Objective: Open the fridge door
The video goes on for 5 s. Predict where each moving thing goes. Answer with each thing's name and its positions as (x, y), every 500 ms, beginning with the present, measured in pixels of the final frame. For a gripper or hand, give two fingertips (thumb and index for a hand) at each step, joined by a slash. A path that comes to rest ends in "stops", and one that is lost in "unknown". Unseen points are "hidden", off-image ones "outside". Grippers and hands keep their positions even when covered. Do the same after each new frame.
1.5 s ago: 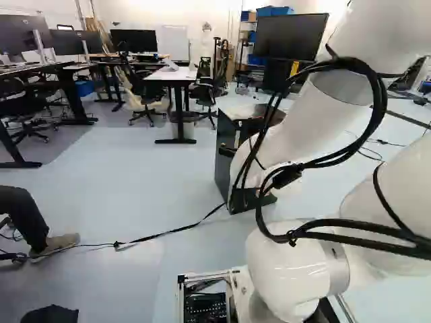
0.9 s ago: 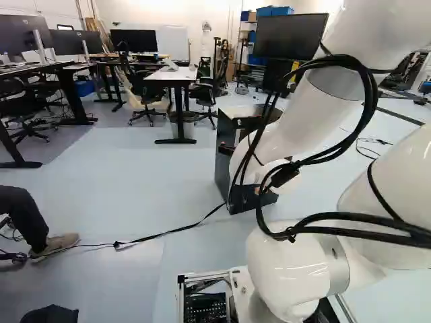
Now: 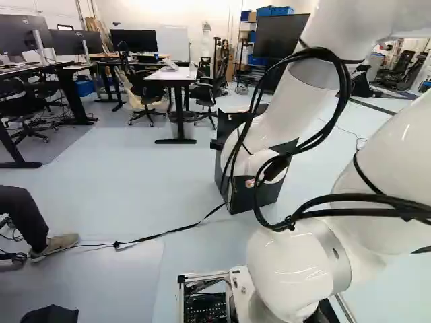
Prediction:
black gripper with orange fingertips: (261, 129)/(245, 127) (259, 130)/(243, 129) (257, 132)/(242, 130) (255, 135)/(240, 133) (252, 141)/(238, 140) (250, 147)/(239, 142) (253, 154)/(242, 145) (254, 157)/(244, 147) (254, 159)/(247, 148) (255, 159)/(249, 147) (256, 158)/(251, 146)

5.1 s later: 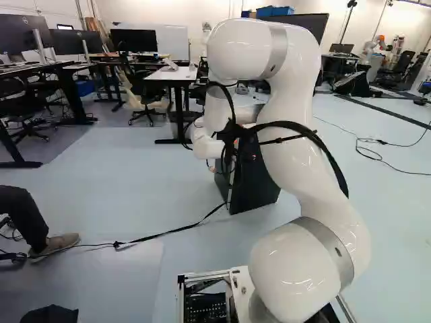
black mini fridge door: (264, 168) (264, 168) (264, 168) (264, 168) (264, 168) (264, 168) (265, 169) (266, 169) (274, 173) (284, 177) (291, 179)
black gripper with orange fingertips: (256, 158)/(251, 146) (255, 157)/(252, 145) (254, 156)/(252, 144) (253, 156)/(253, 143) (252, 155)/(254, 143) (252, 154)/(255, 143) (256, 155)/(259, 144) (261, 157)/(265, 145) (271, 169)/(276, 156) (284, 184)/(290, 170) (296, 197)/(301, 182)

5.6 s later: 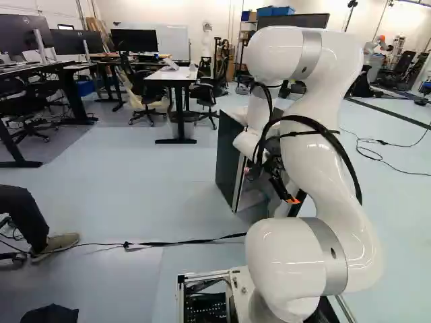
black mini fridge door: (294, 180) (293, 179) (293, 179) (292, 179) (292, 179) (292, 179) (293, 179) (298, 180) (302, 181) (304, 181) (305, 181)
black cord with strap: (136, 244) (136, 244) (136, 244) (136, 244) (136, 244) (136, 244) (136, 244) (139, 245) (143, 245) (145, 246) (147, 247)
black gripper with orange fingertips: (300, 203)/(305, 187) (296, 199)/(302, 183) (292, 194)/(298, 180) (289, 190)/(295, 176) (287, 186)/(293, 173) (287, 183)/(293, 170) (294, 184)/(300, 171) (306, 188)/(311, 174) (315, 191)/(320, 177) (321, 192)/(327, 178) (325, 194)/(331, 180)

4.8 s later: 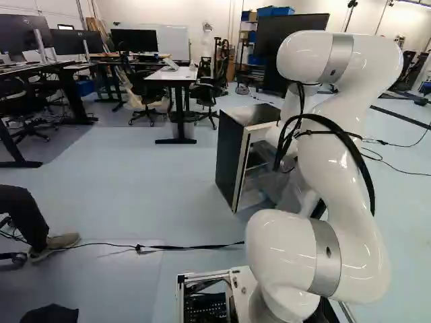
black mini fridge door: (305, 181) (305, 181) (305, 181) (305, 181) (305, 181) (305, 181) (305, 181) (305, 181) (307, 181) (316, 180) (322, 179)
black cord with strap: (147, 247) (147, 247) (147, 247) (147, 247) (147, 247) (147, 247) (147, 247) (147, 247) (148, 247) (155, 249) (164, 252)
black gripper with orange fingertips: (325, 193)/(331, 179) (325, 196)/(331, 182) (323, 205)/(329, 190) (317, 202)/(323, 187) (308, 192)/(314, 178) (299, 180)/(305, 166) (302, 170)/(308, 158) (307, 162)/(312, 150) (318, 157)/(322, 145) (331, 154)/(334, 142) (337, 151)/(340, 139)

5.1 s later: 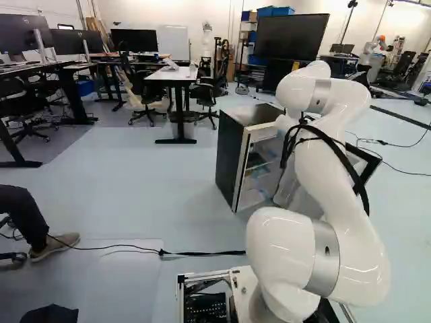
black cord with strap: (166, 253) (170, 252) (168, 252) (161, 249) (156, 246) stops
black gripper with orange fingertips: (339, 151)/(341, 139) (337, 151)/(340, 139) (330, 152)/(333, 140) (322, 152)/(323, 140) (313, 150)/(312, 138) (305, 148)/(302, 136) (301, 147)/(296, 135) (298, 145)/(291, 135) (292, 142)/(283, 133) (287, 137)/(273, 131) (281, 134)/(266, 129)
human hand: outside outside outside outside outside outside outside (3, 215)/(14, 213) (44, 228)/(51, 229) (49, 243)/(55, 245) (44, 237)/(49, 237)

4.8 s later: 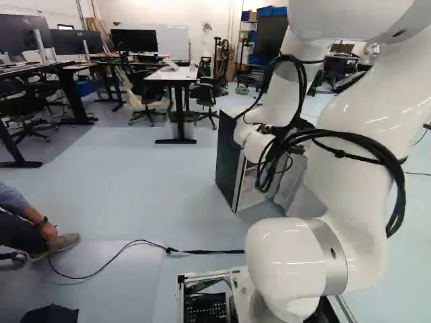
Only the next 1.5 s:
black gripper with orange fingertips: (283, 134)/(267, 129) (279, 133)/(264, 129) (276, 133)/(260, 130) (273, 133)/(257, 131)
human hand: (48, 240)/(54, 241) (36, 231)/(42, 232) (24, 223)/(29, 223) (11, 214)/(17, 215)

